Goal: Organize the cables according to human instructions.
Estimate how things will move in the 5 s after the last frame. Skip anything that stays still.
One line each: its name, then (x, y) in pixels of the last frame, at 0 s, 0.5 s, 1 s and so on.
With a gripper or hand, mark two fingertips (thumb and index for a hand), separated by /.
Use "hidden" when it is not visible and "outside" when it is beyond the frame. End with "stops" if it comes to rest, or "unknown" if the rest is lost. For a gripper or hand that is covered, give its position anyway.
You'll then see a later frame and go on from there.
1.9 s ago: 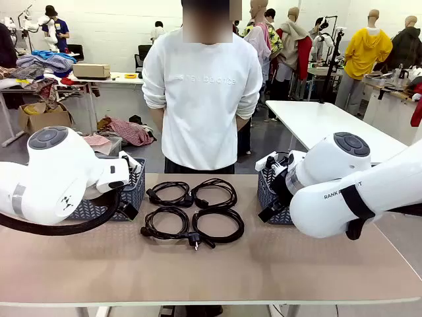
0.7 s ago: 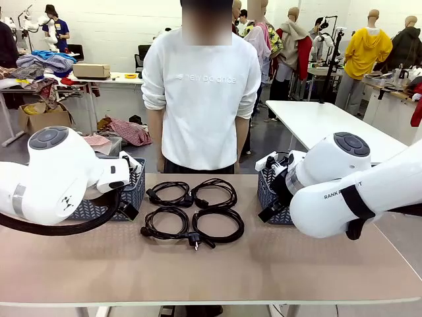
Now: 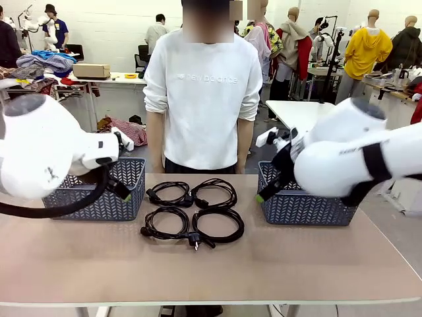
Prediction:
hand on the left: (163, 172)/(159, 176) (163, 172)/(159, 176) (163, 172)/(159, 176) (164, 172)/(160, 176) (163, 172)/(159, 176) (147, 154)/(142, 161) (126, 142)/(118, 157) (122, 142)/(114, 160) (123, 145)/(115, 164) (122, 146)/(114, 166) (117, 146)/(109, 166)
robot's left gripper: (127, 199)/(107, 185) (108, 179)/(94, 166) (94, 168)/(83, 158) (90, 165)/(79, 156) (91, 166)/(79, 156) (91, 166)/(79, 156) (91, 165)/(79, 156) (91, 165)/(79, 156) (91, 165)/(79, 156) (98, 162)/(87, 151) (121, 181)/(117, 164)
robot's right gripper: (274, 186)/(258, 199) (285, 170)/(273, 182) (292, 168)/(284, 178) (297, 166)/(289, 176) stops

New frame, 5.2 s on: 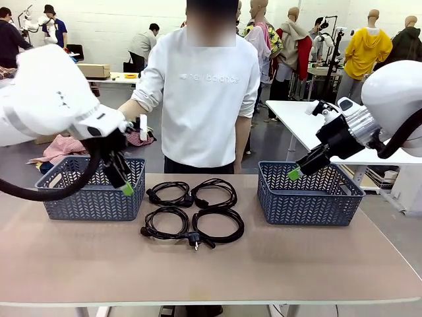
coiled black power cable: (169, 225) (169, 225) (169, 225) (169, 225) (169, 225) (169, 225) (169, 225) (169, 225) (169, 224) (169, 218) (171, 193)
hand on the left: (115, 147)/(107, 166) (111, 147)/(104, 166) (110, 147)/(103, 166) (110, 147)/(103, 166) (111, 149)/(104, 168) (114, 150)/(106, 169) (115, 151)/(107, 170) (116, 151)/(108, 170) (117, 151)/(109, 170) (120, 151)/(112, 169) (140, 154)/(135, 164)
robot's left gripper: (129, 192)/(129, 173) (143, 219)/(149, 197) (143, 217)/(148, 196) (146, 222)/(152, 201) (157, 240)/(163, 219) (162, 242)/(168, 222) (161, 246)/(166, 227) (165, 247)/(169, 234) (167, 240)/(168, 237) (167, 238)/(168, 234) (172, 210)/(173, 207)

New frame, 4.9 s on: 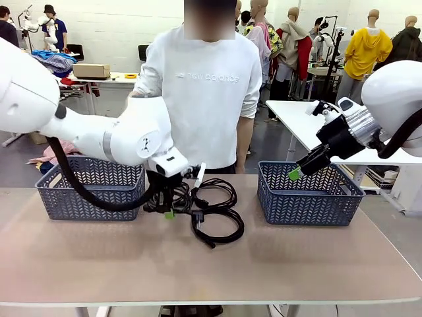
coiled black power cable: (172, 201) (164, 162) (139, 160) (114, 158) (94, 159) (93, 171) (92, 195) stops
hand on the left: (135, 151)/(129, 162) (161, 166)/(157, 172) (162, 165)/(158, 170) stops
robot's left gripper: (170, 217)/(171, 214) (161, 174)/(161, 170) (115, 146)/(114, 143) (95, 160)/(94, 157) (98, 170)/(97, 167) (97, 176)/(95, 172) (99, 174)/(94, 162) (99, 176)/(93, 162) (98, 177)/(92, 163) (100, 177)/(93, 163) (126, 182)/(118, 167)

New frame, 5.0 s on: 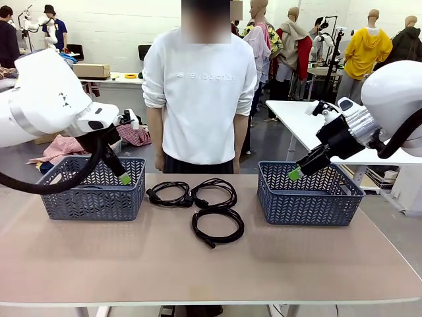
hand on the left: (164, 166)/(161, 171) (164, 166)/(161, 171) (164, 166)/(161, 171) (142, 146)/(138, 157) (123, 149)/(117, 165) (123, 149)/(115, 166) (113, 148)/(104, 167) (111, 148)/(101, 168) (108, 149)/(98, 169) stops
hand on the right: (233, 170)/(236, 175) (233, 170)/(236, 175) (235, 170)/(237, 175) (238, 170)/(241, 175) (243, 170)/(247, 176) (243, 171)/(247, 176) (238, 170)/(241, 176) stops
robot's left gripper: (126, 182)/(118, 167) (136, 195)/(127, 180) (136, 197)/(127, 182) (136, 197)/(127, 182) (136, 197)/(127, 182) (136, 197)/(127, 182) (140, 195)/(134, 178) (158, 180)/(156, 163) (162, 182)/(160, 167) (163, 183)/(162, 168) (164, 186)/(164, 170)

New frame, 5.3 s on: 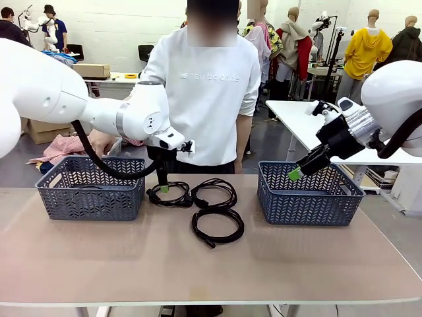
coiled black power cable: (169, 195) (169, 195) (169, 195) (169, 195) (169, 195) (169, 195) (171, 191) (174, 179) (177, 155) (144, 138) (111, 147)
hand on the left: (107, 149)/(98, 169) (109, 149)/(101, 168) (110, 149)/(102, 168) (111, 149)/(103, 168) (110, 149)/(102, 168) (112, 148)/(105, 166) (133, 149)/(127, 163) (157, 155)/(153, 164) (166, 164)/(164, 170) stops
robot's left gripper: (165, 192)/(165, 178) (166, 204)/(167, 190) (167, 209)/(170, 196) (164, 212)/(169, 198) (163, 213)/(166, 204) (164, 210)/(165, 206) (165, 208)/(165, 207) (170, 191)/(171, 189) (172, 166)/(173, 164) (143, 152)/(144, 149) (104, 164)/(104, 161)

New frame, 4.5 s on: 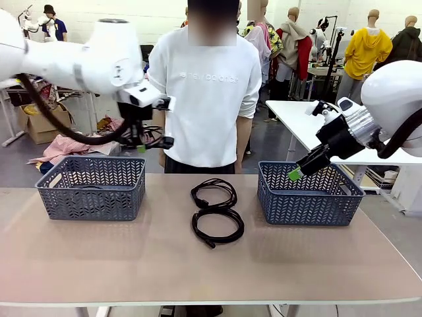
coiled black power cable: (144, 138) (111, 147) (99, 157) (100, 163) (101, 171) (102, 181) (102, 189) stops
robot's left gripper: (143, 152)/(144, 149) (104, 164)/(104, 161) (99, 172)/(98, 169) (103, 174)/(101, 169) (103, 174)/(100, 164) (105, 175)/(100, 160) (108, 176)/(102, 161) (108, 176)/(102, 162) (131, 175)/(124, 161) (151, 187)/(145, 172) (157, 208)/(153, 192)

